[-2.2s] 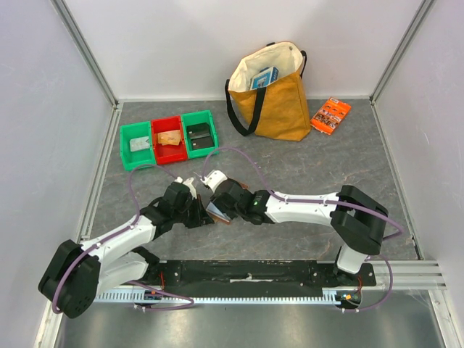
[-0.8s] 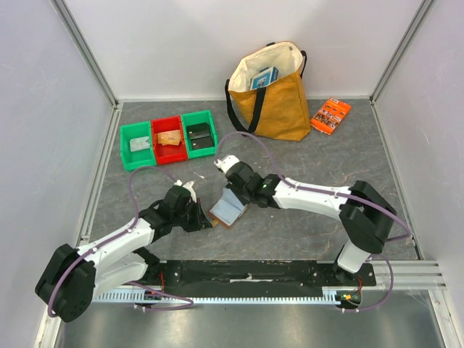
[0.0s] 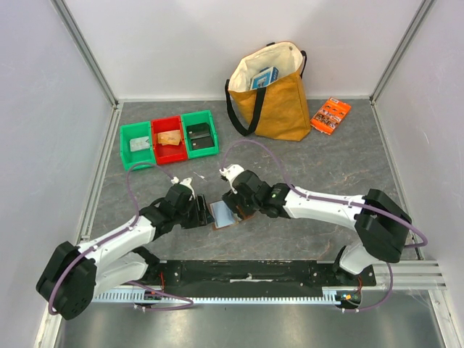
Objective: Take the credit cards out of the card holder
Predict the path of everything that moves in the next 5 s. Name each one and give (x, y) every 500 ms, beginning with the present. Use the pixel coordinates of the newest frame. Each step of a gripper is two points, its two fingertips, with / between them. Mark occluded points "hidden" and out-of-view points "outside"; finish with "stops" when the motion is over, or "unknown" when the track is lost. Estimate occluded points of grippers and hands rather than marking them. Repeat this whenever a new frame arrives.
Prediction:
robot's right gripper: (234, 211)/(248, 199) (223, 209)/(239, 194) (217, 213)/(234, 197) (218, 213)/(235, 198) (234, 202)/(252, 188) (244, 197)/(264, 184) (216, 208)/(234, 192) (216, 215)/(232, 199) (222, 208)/(238, 194) (236, 201)/(253, 187) (249, 198)/(267, 185)

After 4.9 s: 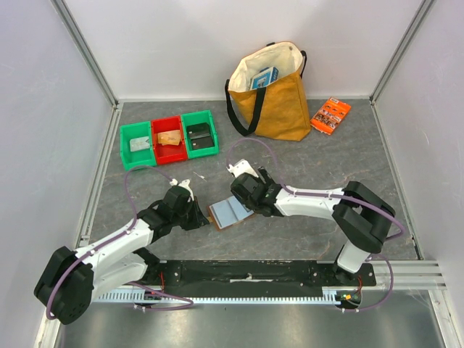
robot's left gripper: (208, 222)/(208, 222) (208, 223)/(208, 223) (208, 222)/(208, 222) (208, 223)/(208, 223) (208, 222)/(208, 222) (208, 222)/(208, 222) (208, 222)/(208, 222) (208, 222)/(208, 222) (208, 222)/(208, 222) (207, 221)/(207, 221) (212, 195)/(215, 194)
robot's right gripper: (251, 197)/(268, 185) (226, 197)/(244, 181) (216, 215)/(231, 197) (216, 215)/(231, 198) (226, 207)/(241, 191) (243, 199)/(259, 184) (223, 205)/(239, 189) (217, 215)/(230, 200) (230, 207)/(242, 195) (240, 203)/(251, 193) (239, 203)/(250, 194)

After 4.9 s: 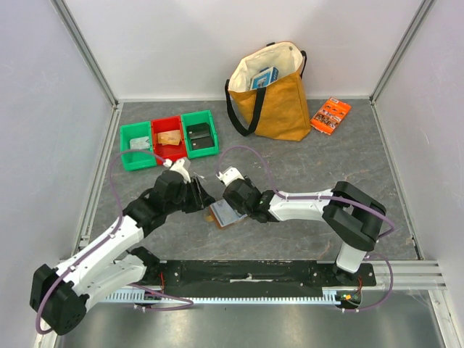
brown card holder with clear sleeves: (232, 210) (232, 211) (233, 212) (235, 211) (235, 211) (235, 210) (235, 210) (237, 210) (239, 210) stops
robot's left gripper: (207, 201)/(214, 200) (222, 203)/(222, 203) (231, 203)/(231, 203) (239, 198)/(239, 198) (251, 196)/(251, 196) (231, 170)/(232, 170) (220, 205)/(220, 205) (222, 215)/(222, 215) (223, 215)/(223, 215) (222, 217)/(222, 217) (226, 209)/(228, 208)
robot's right gripper: (239, 203)/(250, 194) (240, 204)/(251, 195) (240, 203)/(251, 195) (237, 200)/(245, 194) (233, 208)/(237, 204) (233, 210)/(237, 207) (234, 208)/(237, 207) (232, 208)/(234, 207) (237, 208)/(237, 208) stops

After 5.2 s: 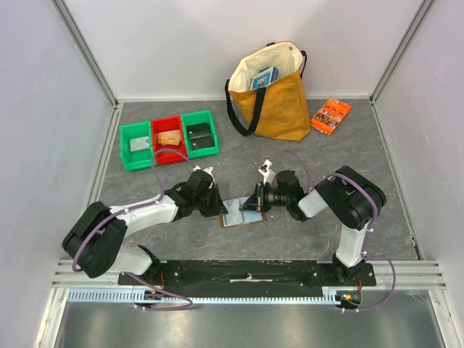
robot's left gripper: (227, 212)/(227, 212) (228, 214)/(228, 214) (229, 214)/(229, 214) (228, 215)/(228, 215) (232, 206)/(234, 206) stops
robot's right gripper: (240, 208)/(240, 208) (240, 207)/(240, 207) (243, 206)/(243, 206) (247, 205)/(247, 205) (249, 203)/(251, 203) (246, 202)/(248, 201) (248, 209)/(248, 209) stops

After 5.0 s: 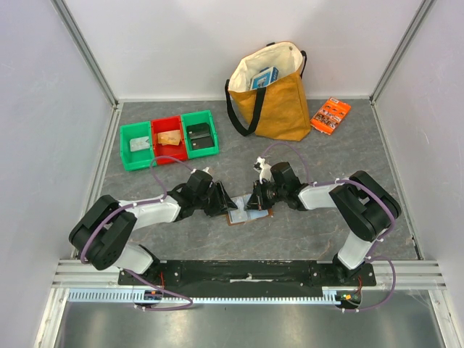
brown card holder with clear sleeves: (249, 209) (249, 209) (249, 209) (249, 209) (250, 209) (255, 208) (258, 207) (258, 207) stops
robot's left gripper: (228, 211)/(236, 207) (228, 209)/(235, 206) (229, 213)/(235, 210) (231, 214)/(235, 211) (232, 214)/(235, 212) (238, 208)/(241, 206) (245, 201)/(248, 199) (242, 206)/(245, 204) (241, 208)/(244, 206) (238, 210)/(241, 208) (234, 209)/(238, 207)
robot's right gripper: (246, 209)/(246, 209) (246, 209)/(246, 209) (246, 209)/(246, 209) (246, 209)/(246, 209) (246, 209)/(246, 209) (248, 209)/(252, 207) (254, 203)/(263, 199) (256, 206)/(256, 205) (253, 207)/(253, 207) stops

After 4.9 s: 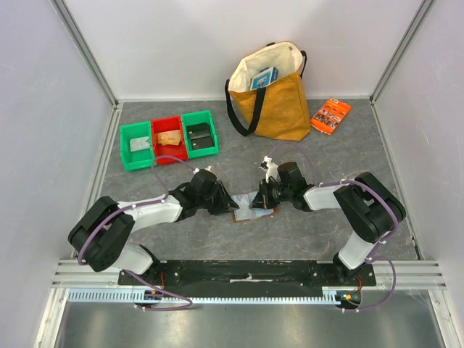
brown card holder with clear sleeves: (254, 206) (254, 206) (254, 206) (254, 206) (254, 206) (256, 206) (263, 205) (264, 205) (263, 204) (263, 203) (266, 200)
robot's left gripper: (234, 209)/(238, 207) (235, 210)/(238, 209) (235, 211)/(238, 210) (236, 212)/(239, 210) (237, 211)/(240, 209) (244, 205)/(247, 204) (247, 203)/(249, 202) (244, 203)/(248, 201) (230, 209)/(235, 208) stops
robot's right gripper: (251, 207)/(251, 207) (251, 207)/(251, 207) (251, 207)/(251, 207) (251, 207)/(251, 207) (251, 207)/(251, 207) (251, 207)/(253, 206) (258, 207)/(264, 205) (258, 207)/(268, 202) (248, 214)/(261, 203) (248, 215)/(260, 204) (258, 209)/(265, 204)

